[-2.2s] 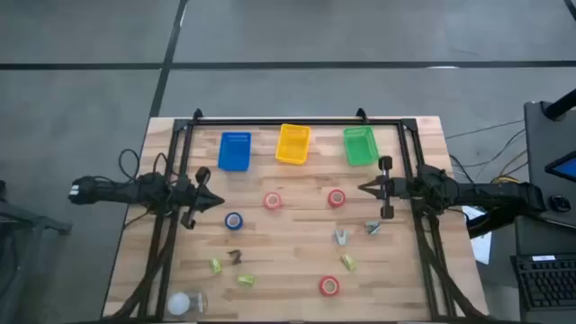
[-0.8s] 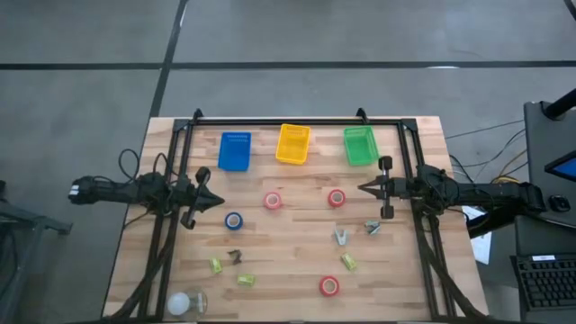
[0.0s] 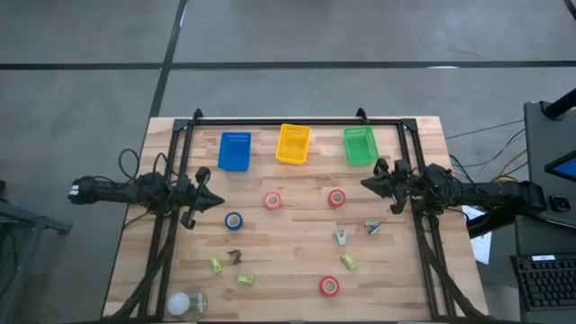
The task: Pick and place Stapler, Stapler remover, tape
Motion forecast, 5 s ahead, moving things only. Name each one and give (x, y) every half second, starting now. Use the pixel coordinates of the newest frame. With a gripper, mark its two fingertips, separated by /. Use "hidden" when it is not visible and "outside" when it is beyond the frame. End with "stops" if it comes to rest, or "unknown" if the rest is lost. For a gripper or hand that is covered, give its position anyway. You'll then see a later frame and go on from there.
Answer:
red tape roll: (337, 198) (337, 198) (337, 198) (333, 197) (328, 196) (317, 193) (310, 190) (326, 170) (354, 132) hidden hidden
robot's right gripper: (360, 183)/(360, 183) (333, 189)/(338, 180) (330, 198)/(340, 182) (331, 205)/(341, 189) (331, 207)/(339, 190) (320, 201)/(325, 189) (310, 197)/(311, 193) (330, 174)/(333, 169) (356, 137)/(362, 135) (362, 140)/(368, 138) (364, 139)/(370, 136)

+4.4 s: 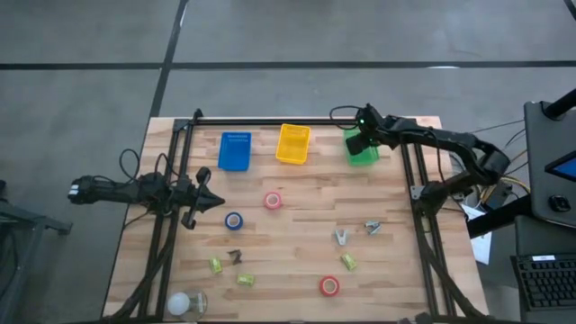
red tape roll: (329, 286) (329, 286) (329, 286) (329, 286) (329, 286) (329, 286) (329, 286) (329, 284) (319, 250) (315, 211) (317, 206)
robot's right gripper: (361, 140)/(367, 138) (364, 139)/(370, 137) (362, 136)/(372, 131) (339, 166)/(345, 157) (337, 233)/(336, 221) (331, 275)/(328, 262) (331, 284)/(327, 271) (327, 276)/(325, 270) (315, 246)/(314, 245) (317, 203)/(318, 201) (322, 206)/(323, 203)

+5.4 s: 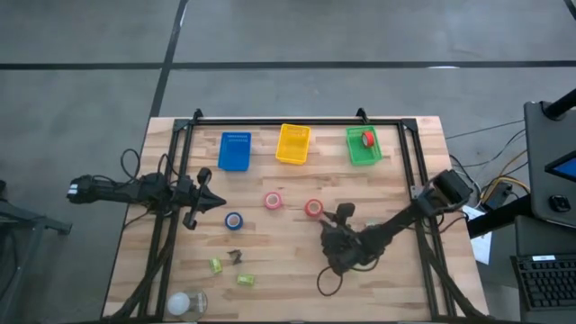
red tape roll: (314, 208) (315, 207) (319, 201) (332, 177) (346, 152) (354, 138) hidden (356, 143) hidden (355, 142) (355, 142)
robot's right gripper: (320, 219)/(323, 212) (313, 220)/(315, 210) (312, 212)/(313, 209) (326, 181)/(327, 180) (346, 149)/(348, 148) (349, 145)/(351, 144) (349, 141)/(352, 139) (347, 138)/(354, 133) (331, 153)/(337, 146) (313, 175)/(316, 166) (295, 200)/(295, 189)

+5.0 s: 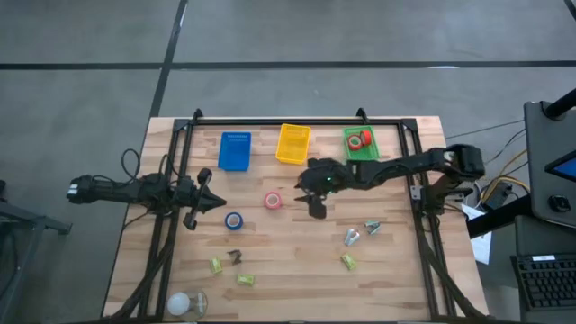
pale blue staple remover: (352, 238) (352, 238) (352, 238) (352, 238) (352, 238) (352, 238) (352, 238) (351, 237) (350, 237) (347, 235) (342, 229)
robot's right gripper: (295, 200)/(295, 189) (291, 217)/(290, 208) (325, 237)/(324, 227) (351, 243)/(350, 234) (353, 242)/(352, 235) (359, 240)/(358, 234) (362, 239)/(361, 234) (358, 242)/(356, 237) (355, 241)/(355, 239) (352, 238)/(352, 238) (345, 232)/(345, 232)

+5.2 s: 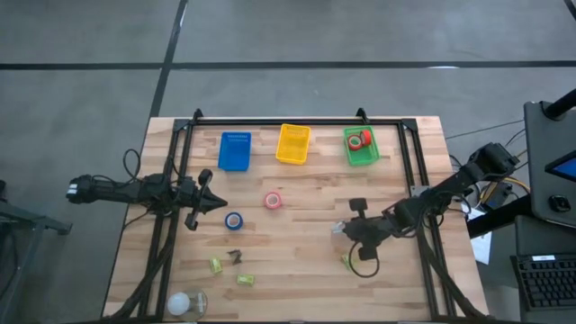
pale blue staple remover: (339, 227) (335, 223) (329, 218) (323, 212) (317, 206) (314, 203) (311, 201) (303, 184) (297, 158) (294, 138) hidden
robot's right gripper: (343, 231)/(343, 231) (339, 227)/(339, 227) (333, 224)/(333, 224) (324, 215)/(324, 215) (321, 211)/(321, 211) (321, 211)/(321, 211) (316, 205)/(316, 205) (308, 189)/(308, 189) (297, 165)/(297, 165) (296, 141)/(296, 141) (296, 141)/(296, 141)

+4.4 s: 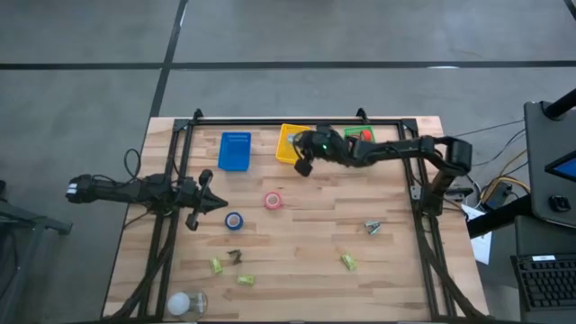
robot's right gripper: (295, 144)/(295, 144) (296, 141)/(296, 141) (298, 135)/(298, 135) (297, 139)/(299, 137) (299, 148)/(302, 143) (315, 177)/(317, 171) (341, 205)/(343, 201) (360, 217)/(362, 215) (372, 237)/(373, 232) stops

